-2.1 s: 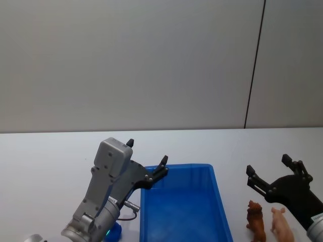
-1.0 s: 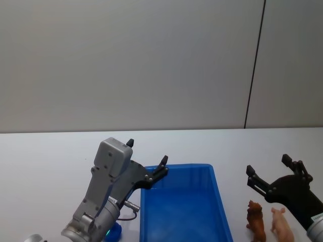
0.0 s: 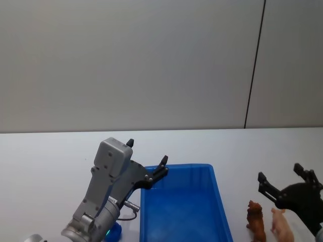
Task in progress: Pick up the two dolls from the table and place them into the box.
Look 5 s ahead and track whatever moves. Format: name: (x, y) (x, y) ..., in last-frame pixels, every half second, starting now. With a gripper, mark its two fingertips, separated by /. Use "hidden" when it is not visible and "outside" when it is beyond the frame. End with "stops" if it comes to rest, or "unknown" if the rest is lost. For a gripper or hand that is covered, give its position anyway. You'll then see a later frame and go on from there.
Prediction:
pink toy pig: (282, 226) (282, 226) (282, 226) (282, 226) (283, 226) (282, 222) (279, 205) (255, 191) (222, 209) (187, 235) (180, 240)
right gripper: (260, 173)/(296, 164) (265, 191)/(301, 183) (269, 210)/(305, 201) (273, 223)/(305, 216) (275, 229)/(299, 223) (276, 230)/(294, 225) (273, 213)/(290, 208) (249, 199)/(266, 192) (221, 197)/(242, 188) (193, 199)/(218, 185) (200, 195)/(230, 180)

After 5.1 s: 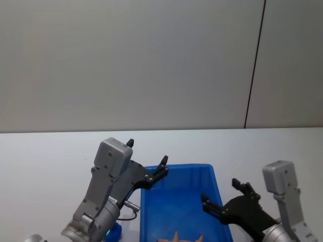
brown toy lion: (256, 223) (256, 223) (256, 223) (256, 222) (256, 218) (257, 214) (249, 196) (227, 188) (201, 199) (189, 214) (182, 223)
right gripper: (203, 194)/(234, 179) (227, 195)/(261, 184) (239, 208)/(274, 198) (243, 223)/(275, 214) (249, 223)/(272, 217) (254, 223)/(268, 220) (247, 207)/(261, 202) (227, 196)/(240, 189) (207, 196)/(222, 186) (211, 193)/(237, 182) (222, 192)/(255, 182)

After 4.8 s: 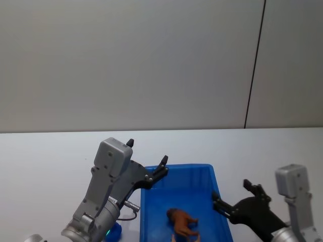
blue rubber toy: (111, 230) (111, 230) (111, 230) (111, 230) (111, 230) (111, 230) (111, 230) (108, 229) (109, 218) (122, 196) (146, 189)
left gripper: (132, 140)/(167, 156) (132, 140)/(167, 156) (125, 143)/(159, 159) (104, 159)/(138, 174) (92, 177)/(125, 190) (91, 193)/(123, 205) (96, 206)/(124, 217) (103, 214)/(118, 220) (107, 204)/(118, 208) (120, 183)/(129, 187) (150, 167)/(160, 174)
right gripper: (213, 192)/(245, 180) (236, 192)/(270, 184) (243, 192)/(278, 185) (245, 192)/(279, 186) stops

